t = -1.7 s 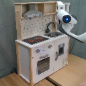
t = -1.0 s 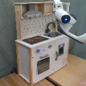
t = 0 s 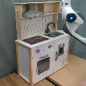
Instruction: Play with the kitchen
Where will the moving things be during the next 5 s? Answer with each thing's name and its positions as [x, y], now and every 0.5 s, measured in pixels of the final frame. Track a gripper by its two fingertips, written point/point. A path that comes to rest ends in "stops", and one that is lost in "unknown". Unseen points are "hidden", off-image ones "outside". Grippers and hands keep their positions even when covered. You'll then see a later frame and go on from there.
gripper: [63, 0]/[63, 9] [69, 0]/[68, 10] outside/[75, 8] [80, 0]/[79, 9] [85, 1]/[84, 10] outside/[85, 10] outside/[85, 11] [85, 7]/[85, 7] [85, 6]/[85, 6] [84, 6]/[84, 6] [81, 6]/[81, 6]

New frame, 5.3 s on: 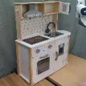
white toy microwave door: [65, 8] [63, 8] [62, 8] [60, 8] [57, 8] [55, 8] [53, 8] [52, 8] stops
gripper: [77, 7]/[77, 7] [71, 8]/[71, 8] [66, 7]/[66, 7] [62, 8]/[62, 8] [58, 9]/[58, 9] [55, 8]/[55, 8] [52, 8]/[52, 8] [49, 7]/[49, 7] [49, 4]/[49, 4] [48, 5]/[48, 5] [48, 1]/[48, 9]

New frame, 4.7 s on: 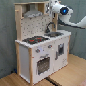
gripper: [48, 5]/[48, 5] [48, 1]/[48, 10] [47, 5]/[47, 13] [44, 12]/[46, 19] [43, 16]/[46, 23] [43, 24]/[46, 29] [44, 29]/[47, 34] [46, 33]/[49, 37] [47, 38]/[51, 42] [48, 41]/[51, 45] [49, 41]/[51, 46]

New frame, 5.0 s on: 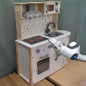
gripper: [49, 41]/[51, 46] [50, 42]/[51, 47] [50, 44]/[51, 50] [51, 44]/[53, 49] [48, 44]/[50, 50] [49, 47]/[49, 47] stops

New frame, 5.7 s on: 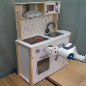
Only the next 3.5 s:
gripper: [50, 47]/[50, 47] [50, 47]/[50, 47] [50, 47]/[50, 47] [50, 47]/[50, 47] [47, 49]/[52, 46] [47, 48]/[52, 46] [47, 48]/[52, 47] [48, 46]/[53, 45]

